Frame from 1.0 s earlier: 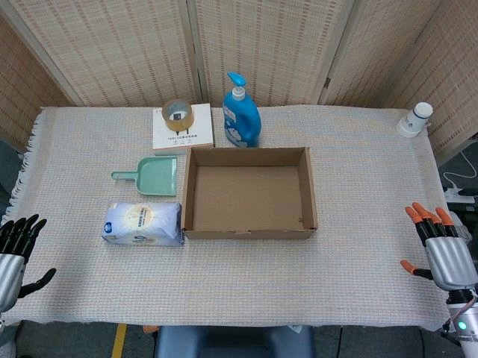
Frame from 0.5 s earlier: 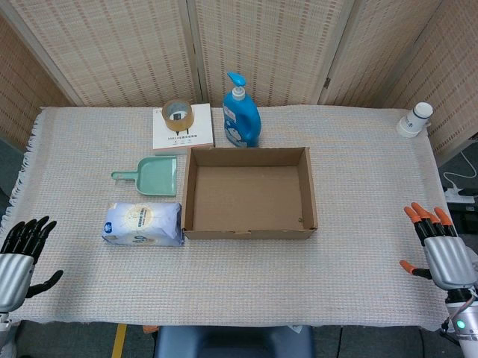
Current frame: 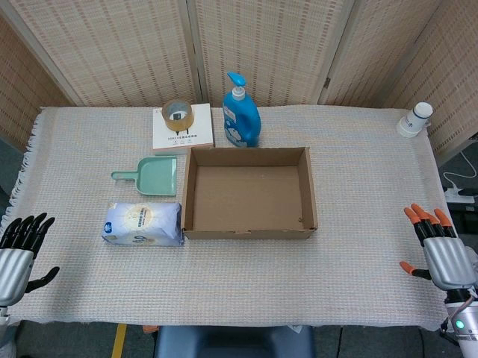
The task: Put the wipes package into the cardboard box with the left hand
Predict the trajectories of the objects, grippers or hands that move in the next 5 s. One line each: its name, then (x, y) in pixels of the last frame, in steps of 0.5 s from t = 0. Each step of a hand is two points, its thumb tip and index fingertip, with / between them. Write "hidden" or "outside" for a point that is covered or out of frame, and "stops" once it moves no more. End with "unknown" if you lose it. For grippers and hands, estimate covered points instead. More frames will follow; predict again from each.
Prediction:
pale blue wipes package: (143, 225) (143, 225) (143, 225) (143, 225) (143, 225) (143, 225) (142, 224) (132, 219) (98, 197) (111, 184) (174, 188)
left hand: (58, 268)/(54, 219) (80, 271)/(80, 219) (122, 259)/(125, 209) (134, 246)/(143, 199) (133, 242)/(142, 196) (134, 241)/(143, 197) (133, 240)/(142, 199) (120, 237)/(128, 201) (82, 219)/(90, 178) (93, 207)/(104, 162) (154, 210)/(169, 163)

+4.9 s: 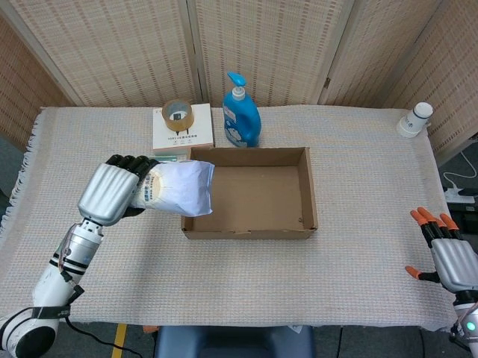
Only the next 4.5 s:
pale blue wipes package: (164, 186) (213, 192) (247, 193) (265, 191) (258, 187) (239, 189) stops
left hand: (144, 209)/(159, 162) (192, 213)/(207, 167) (225, 213)/(242, 169) (245, 210)/(261, 168) (244, 202)/(260, 160) (222, 183)/(238, 134) (145, 159)/(153, 108) (90, 203)/(93, 155) (51, 237)/(48, 190) (42, 248)/(34, 201)
right hand: (406, 267)/(412, 211) (406, 269)/(411, 212) (407, 268)/(413, 212) (409, 267)/(416, 211) (410, 265)/(417, 210) (409, 265)/(416, 210) (405, 267)/(410, 212) (400, 268)/(404, 213) (396, 270)/(399, 215) (394, 271)/(396, 216)

